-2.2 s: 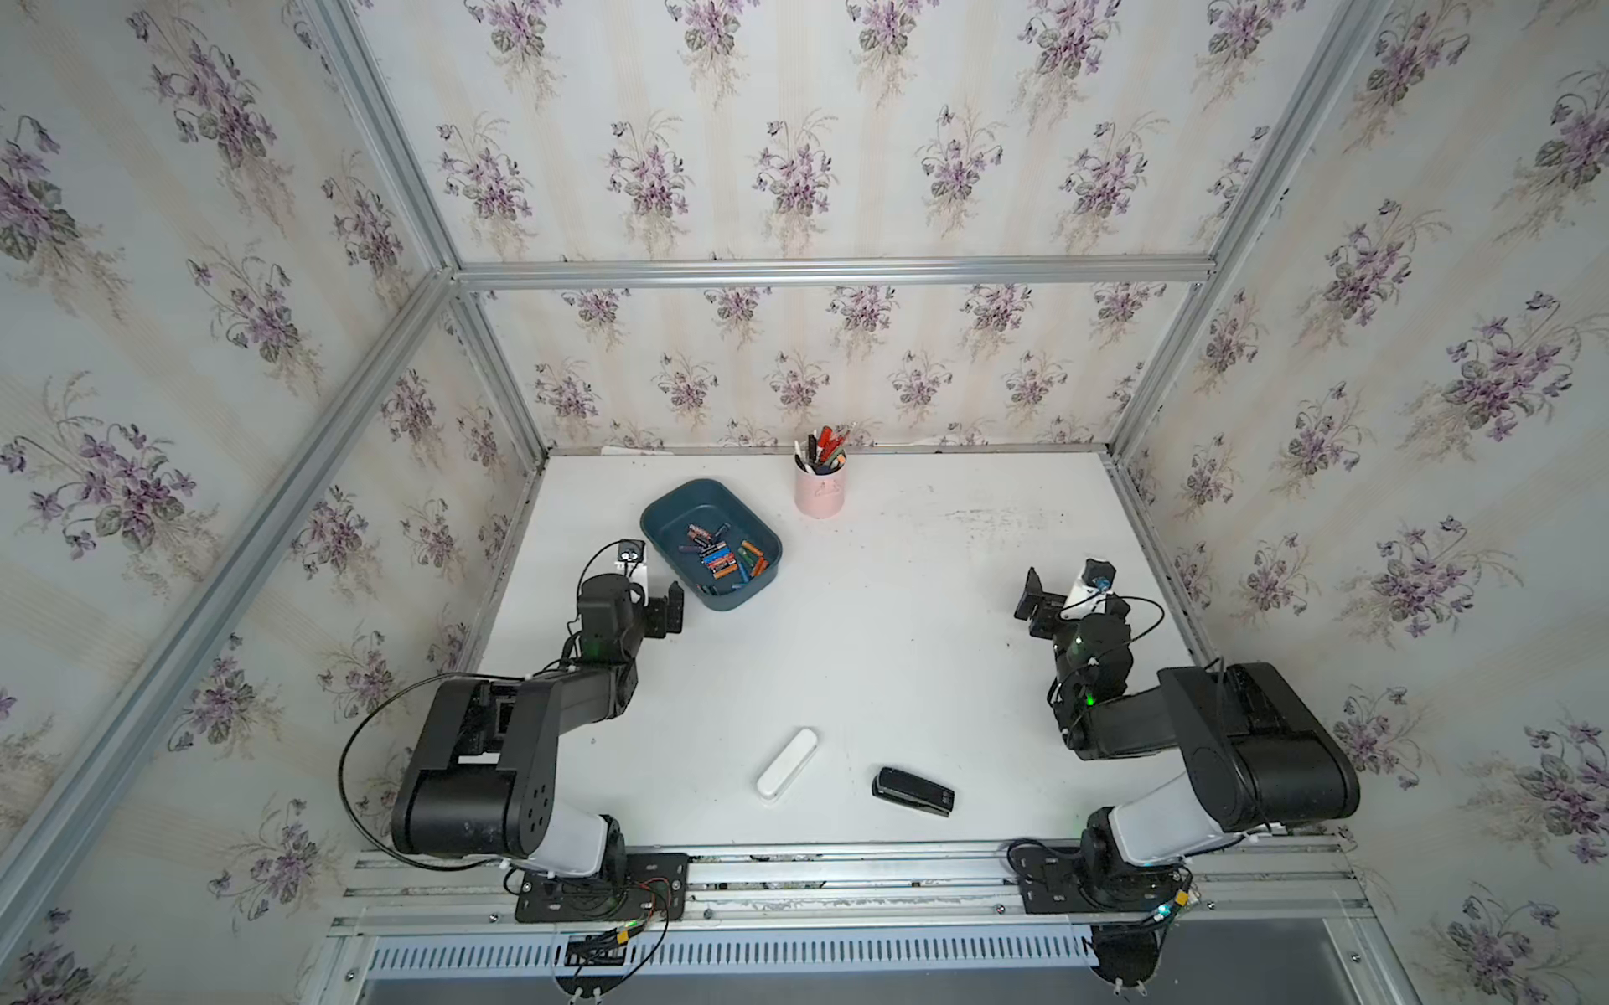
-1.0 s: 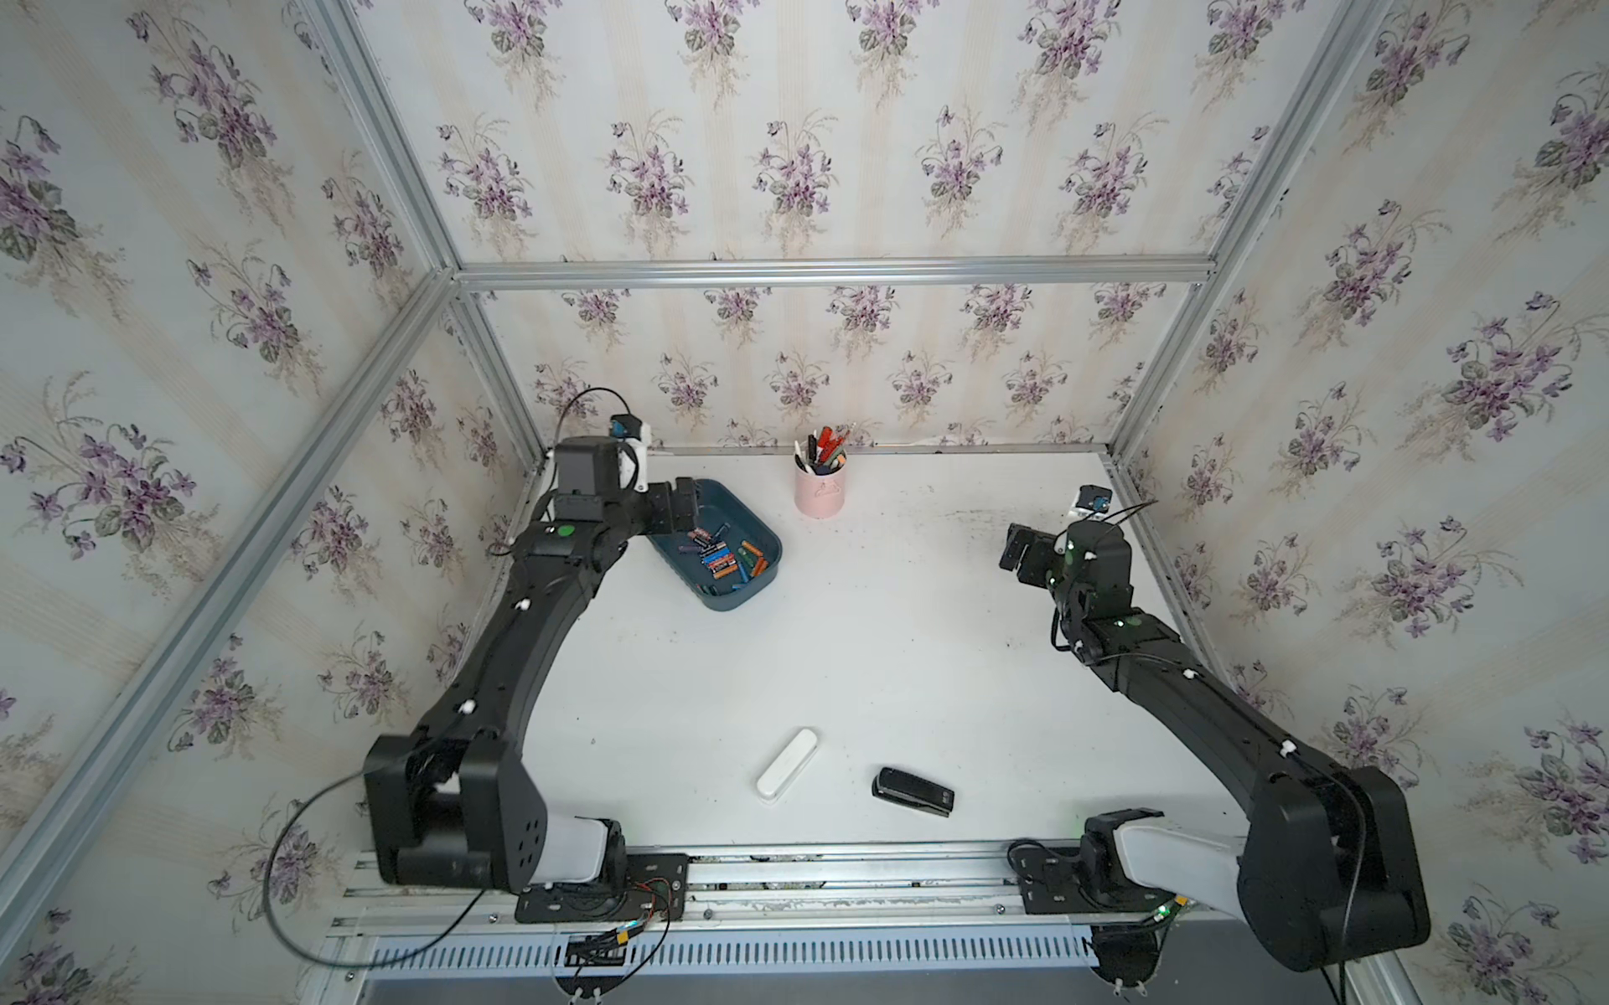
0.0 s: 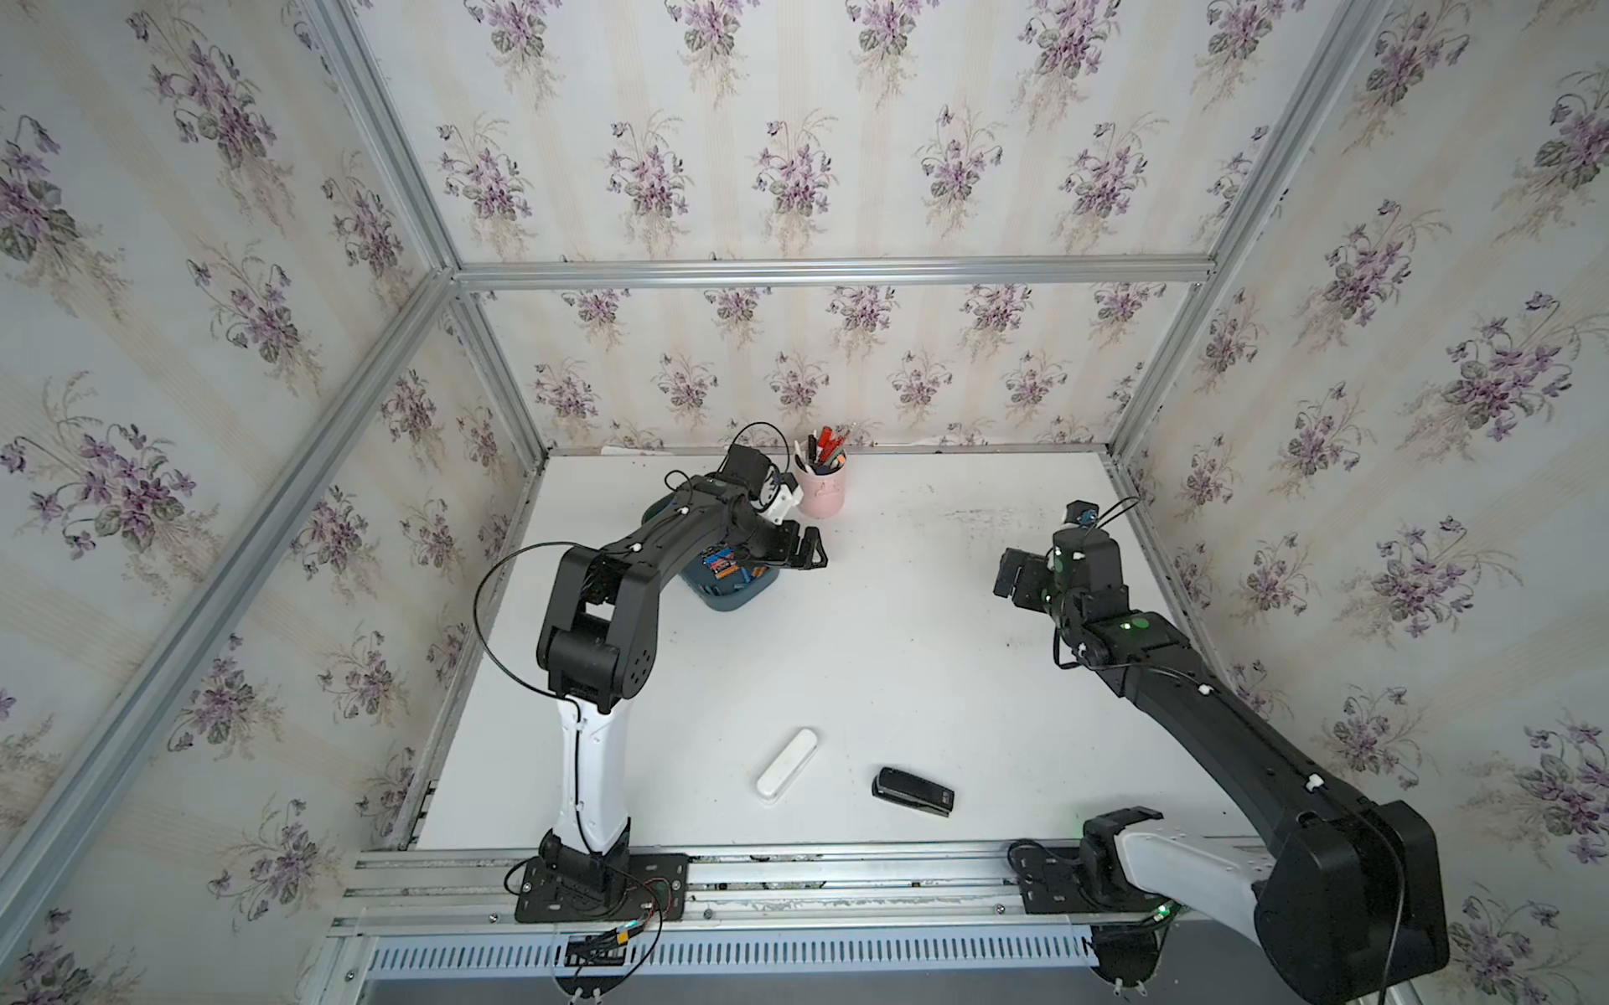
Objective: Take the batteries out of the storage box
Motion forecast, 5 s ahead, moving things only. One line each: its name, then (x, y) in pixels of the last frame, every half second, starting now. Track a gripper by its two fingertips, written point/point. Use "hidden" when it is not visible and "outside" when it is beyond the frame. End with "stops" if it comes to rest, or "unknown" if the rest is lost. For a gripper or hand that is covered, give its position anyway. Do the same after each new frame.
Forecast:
teal storage box: (711, 543) (774, 567) (842, 603) (856, 611) stops
blue battery: (714, 553) (779, 579) hidden hidden hidden (852, 636) stops
robot's left gripper: (778, 561)/(824, 562) (840, 591)/(886, 605) (894, 666)/(942, 695) (836, 584)/(890, 605) (691, 602)/(750, 603) (679, 620)/(735, 614) (681, 621)/(736, 615) (682, 621)/(737, 615) (684, 617)/(737, 612) (692, 599)/(746, 599) (712, 586)/(767, 592)
robot's right gripper: (1004, 558)/(1068, 573) (1004, 561)/(1068, 575) (999, 572)/(1063, 587) (966, 566)/(1027, 572) (867, 597)/(911, 584) (846, 610)/(870, 600) (844, 620)/(862, 612) (849, 620)/(860, 615) (849, 618)/(857, 614) (864, 581)/(872, 579) (936, 596)/(945, 596)

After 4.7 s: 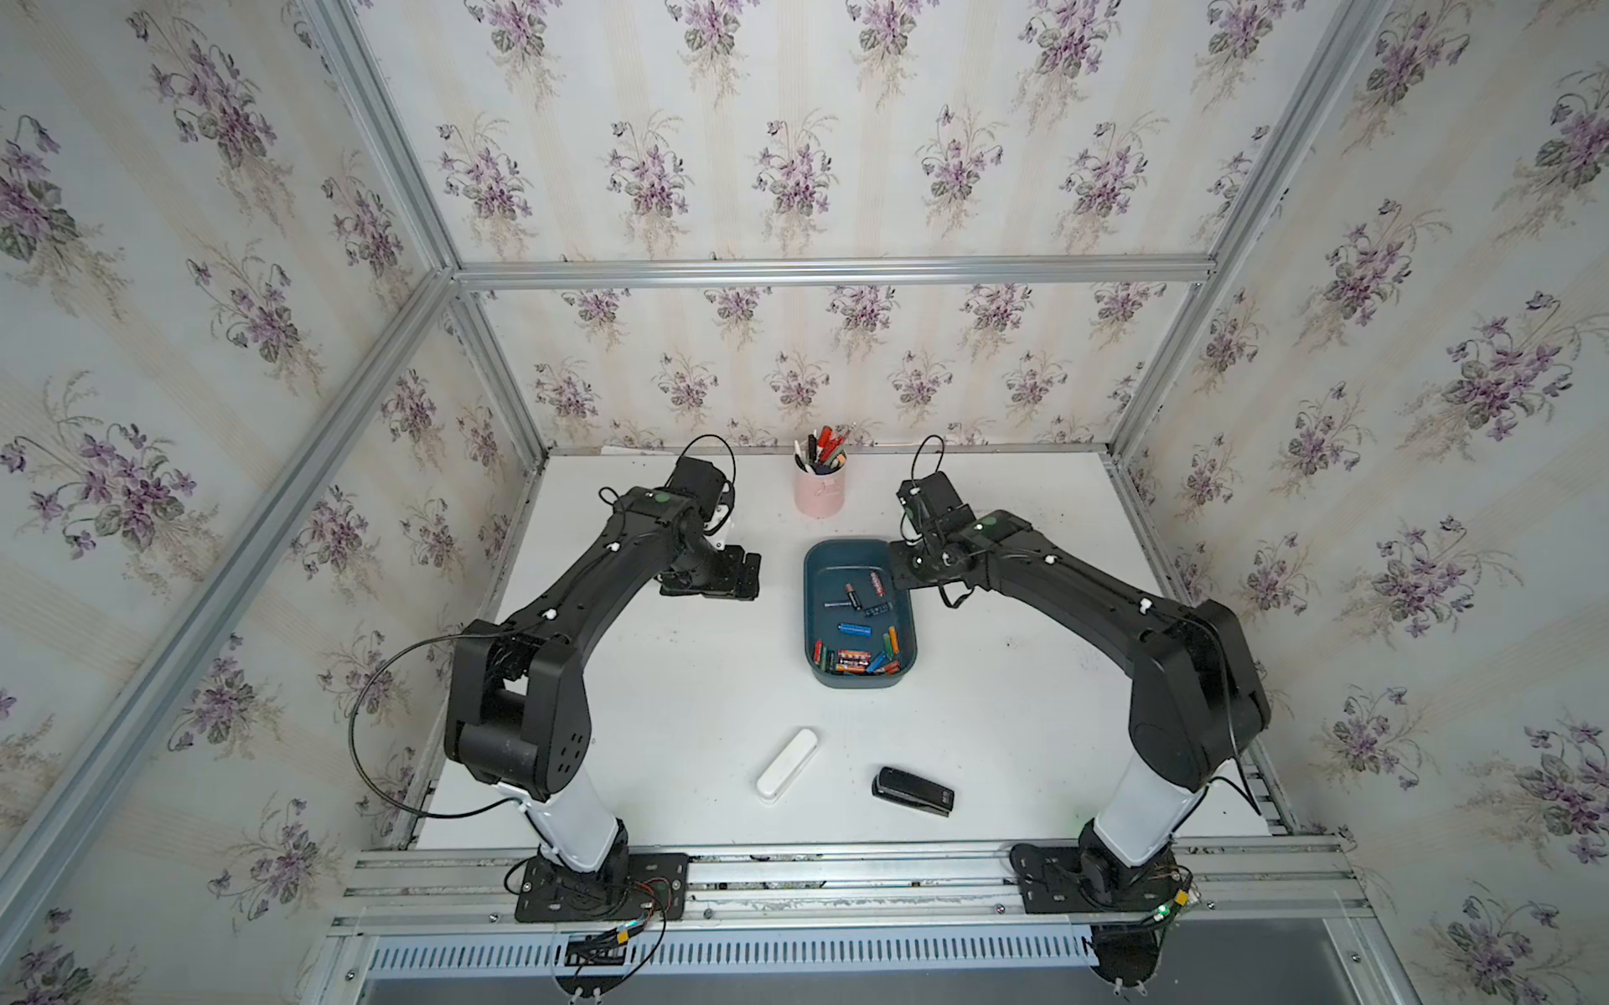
robot's left gripper: (700, 591)/(755, 594) (718, 587)/(773, 595) (727, 589)/(782, 601) (734, 584)/(789, 598) (746, 578)/(800, 595) (779, 566)/(830, 589) (817, 566)/(866, 586) (830, 577)/(863, 590) (838, 589)/(859, 597) (847, 596)/(857, 600) (853, 599)/(860, 601)
robot's right gripper: (897, 570)/(906, 569) (936, 611)/(946, 611) (930, 617)/(939, 617) (929, 617)/(941, 617) (927, 614)/(941, 614) (927, 588)/(944, 588) (962, 584)/(980, 585) (971, 588)/(988, 589) stops

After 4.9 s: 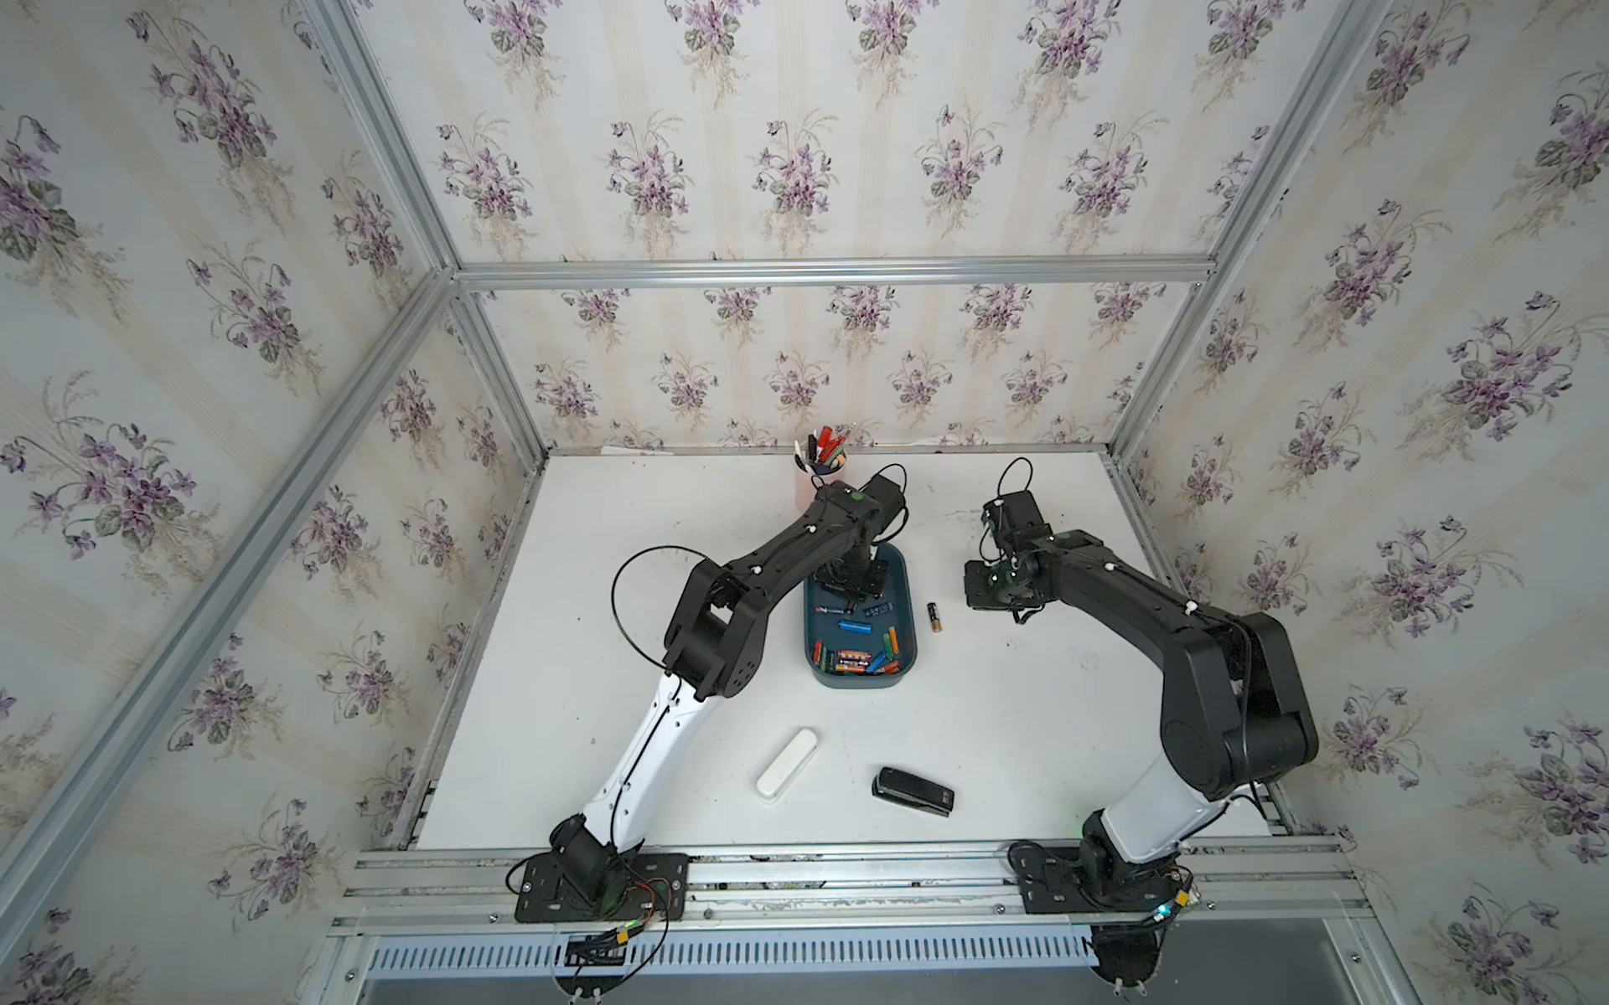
black and copper battery: hidden hidden (772, 590) (767, 602) (762, 619) (761, 621) (759, 621) (754, 621) (747, 621) stops
robot's left gripper: (852, 599)/(859, 601) (854, 577)/(861, 578) (800, 564)/(807, 564) (758, 612)/(765, 612) (760, 618)/(767, 617) (759, 620)/(767, 619) (757, 617)/(770, 616) (755, 613)/(772, 613) (743, 610)/(762, 609) (733, 620)/(753, 619) (726, 628)/(747, 628)
robot's right gripper: (971, 596)/(987, 596) (964, 590)/(980, 591) (922, 573)/(937, 573) (878, 585)/(894, 582) (861, 597)/(876, 593) (852, 603)/(866, 597) (841, 610)/(855, 603) (830, 617)/(843, 608) stops

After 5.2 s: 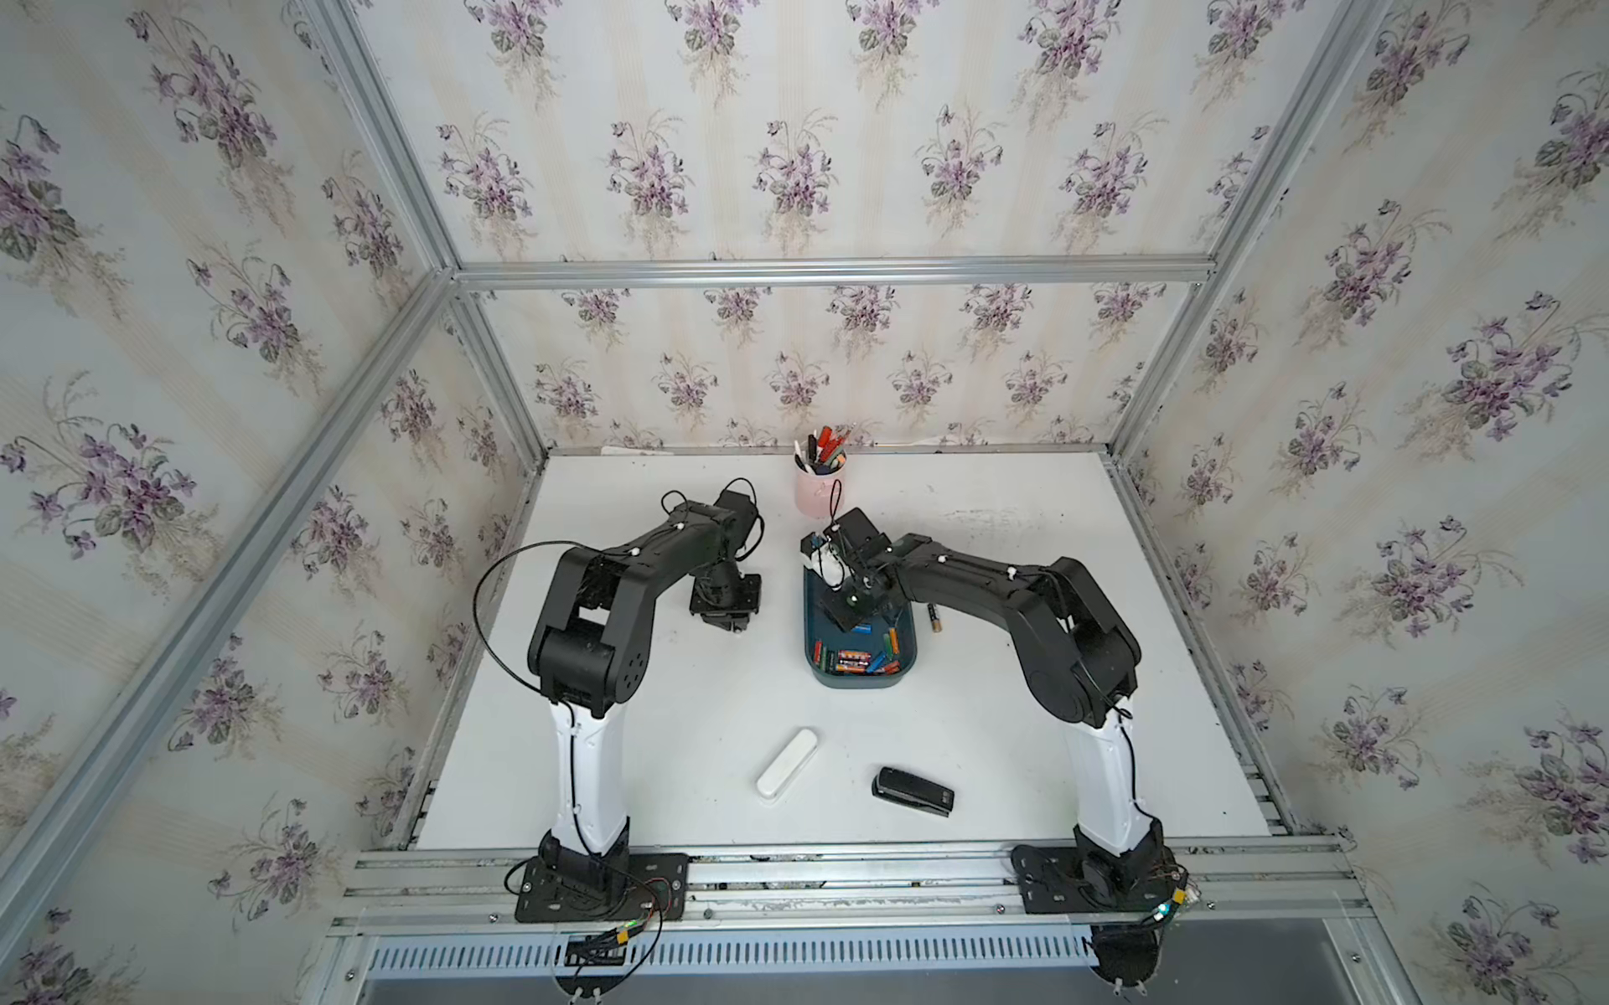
robot's right gripper: (828, 616)/(837, 609) (831, 617)/(838, 611) (831, 615)/(839, 610) (828, 615)/(835, 610) (829, 608)/(834, 605) (844, 586)/(850, 584) (938, 566)/(945, 565) (952, 611)/(958, 610) stops

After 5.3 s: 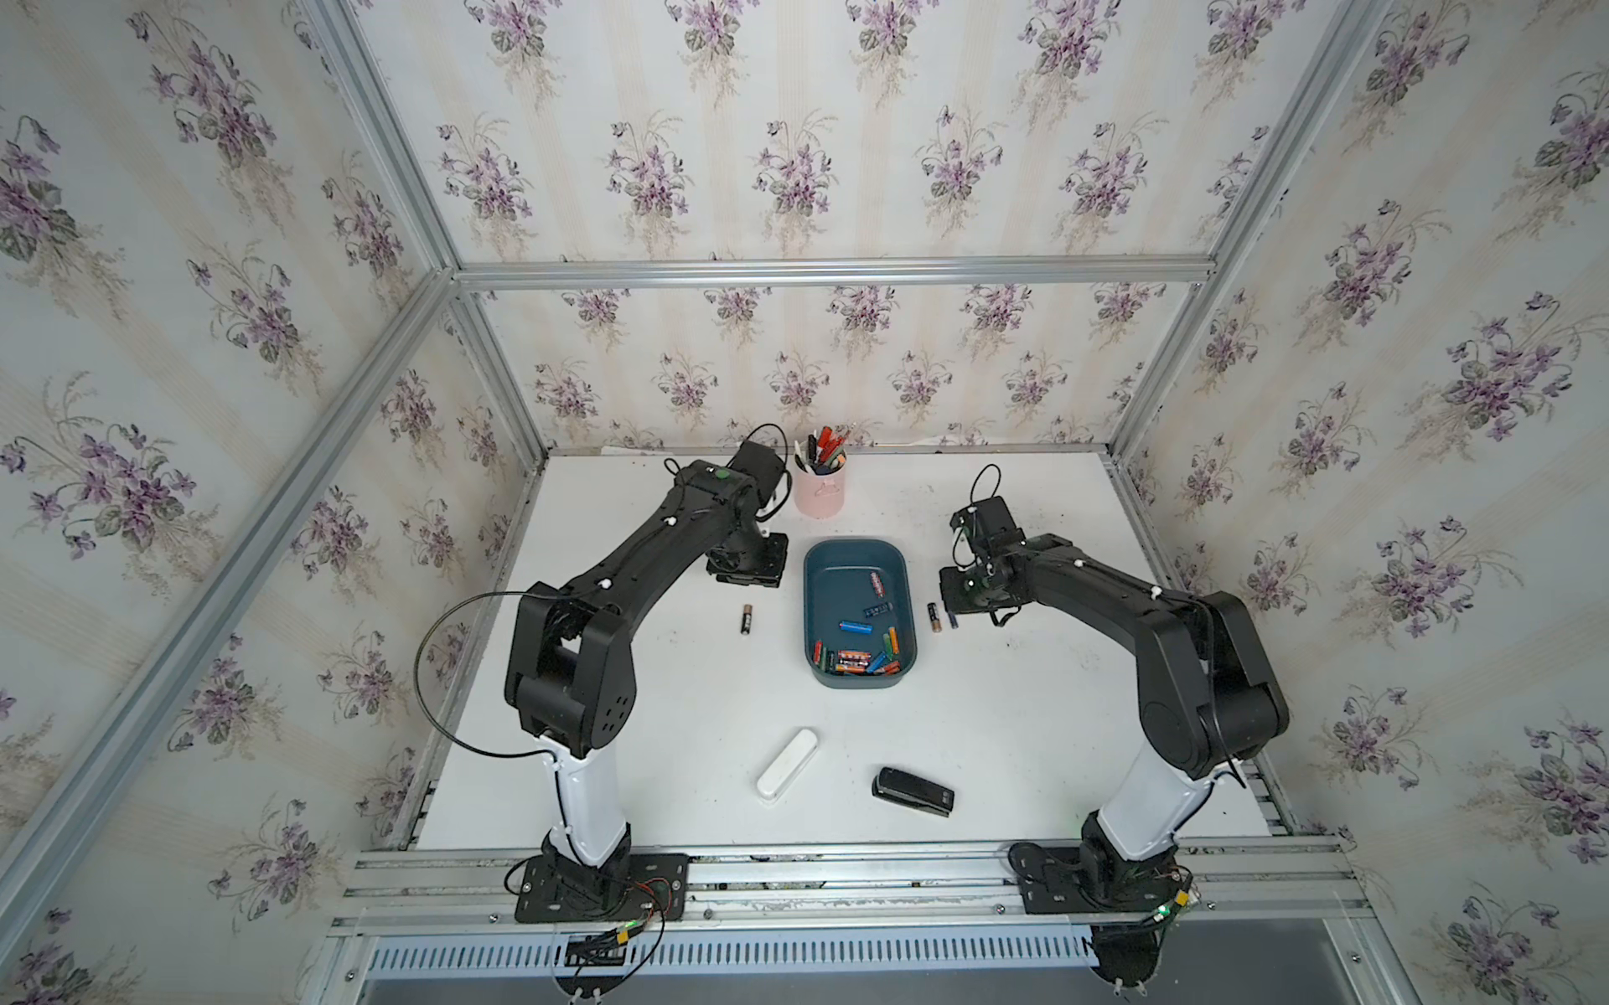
blue battery: (855, 626) (855, 626) (855, 626) (855, 626) (855, 626) (861, 626) (863, 625) (835, 610) (757, 597) (729, 615) (729, 620)
robot's left gripper: (750, 583)/(777, 585) (842, 601)/(866, 615) (845, 622)/(869, 637) (845, 619)/(868, 635) (844, 621)/(864, 633) (862, 618)/(880, 630) (866, 620)/(873, 625) (852, 610)/(859, 613) (755, 587)/(763, 588) (721, 618)/(728, 617) (726, 620)/(735, 619)
robot's right gripper: (946, 600)/(959, 599) (965, 575)/(979, 574) (969, 579)/(983, 578) (965, 577)/(980, 576) (965, 576)/(979, 576) (964, 575)/(977, 574) (963, 572)/(977, 571) (957, 569)/(970, 568) (949, 561)/(962, 560) stops

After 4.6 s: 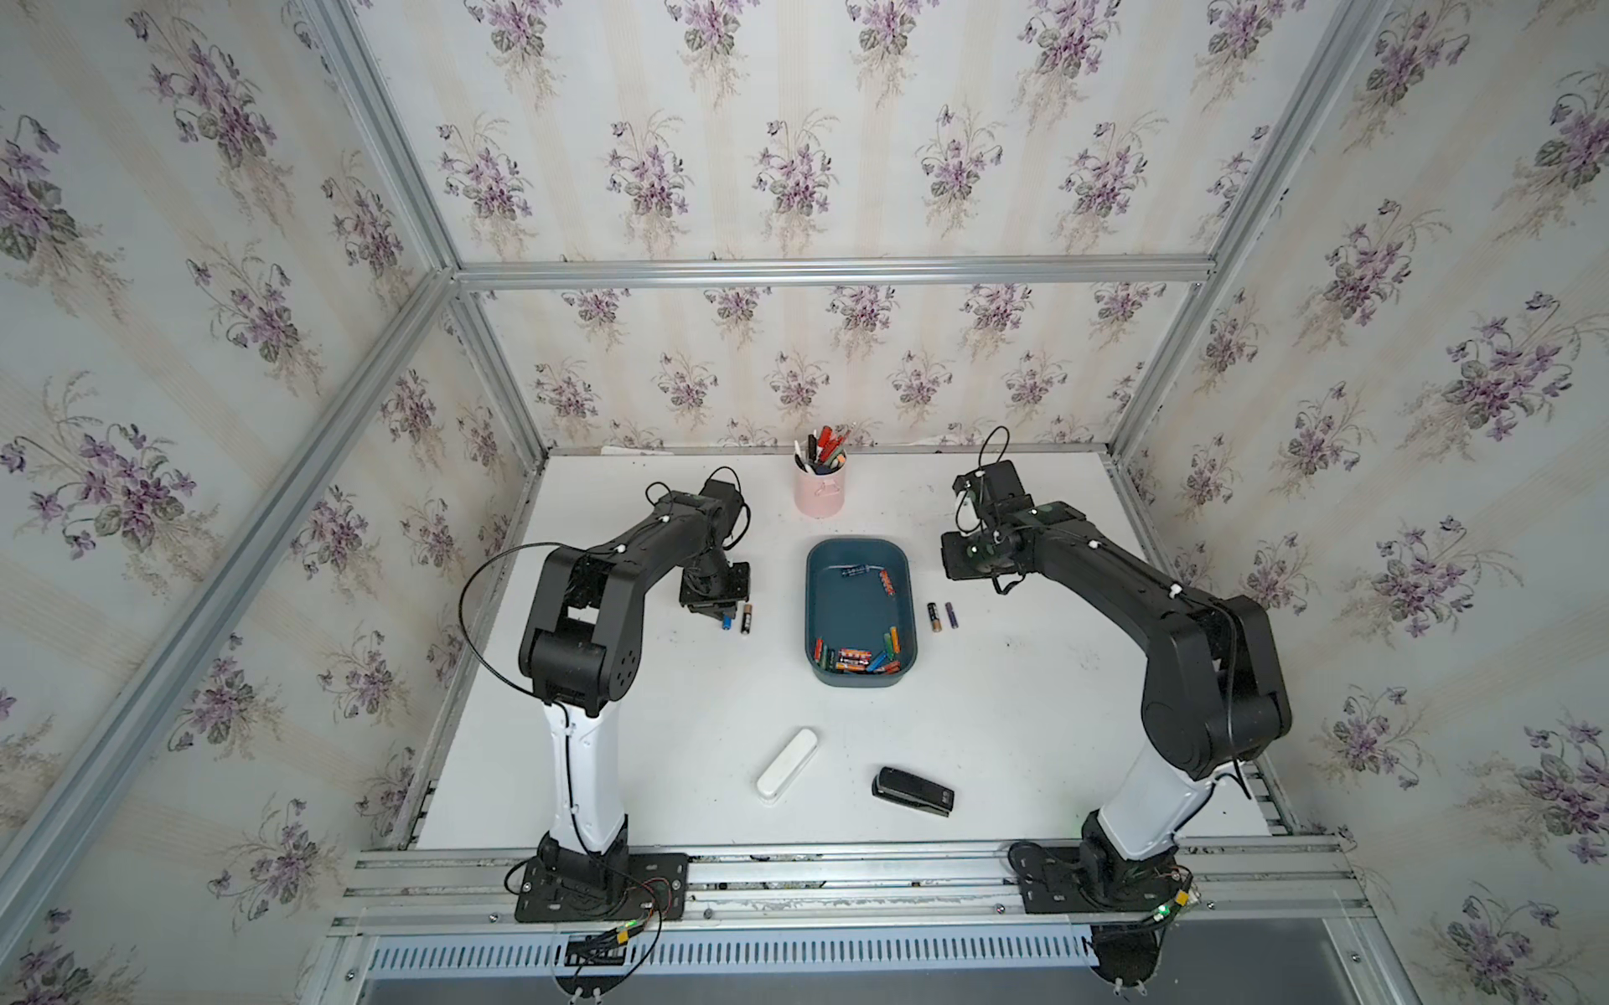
robot's right gripper: (946, 564)/(959, 563) (945, 563)/(958, 562) (940, 562)/(954, 561) (889, 554)/(903, 550) (868, 572)/(881, 568) (870, 576)/(884, 571) stops

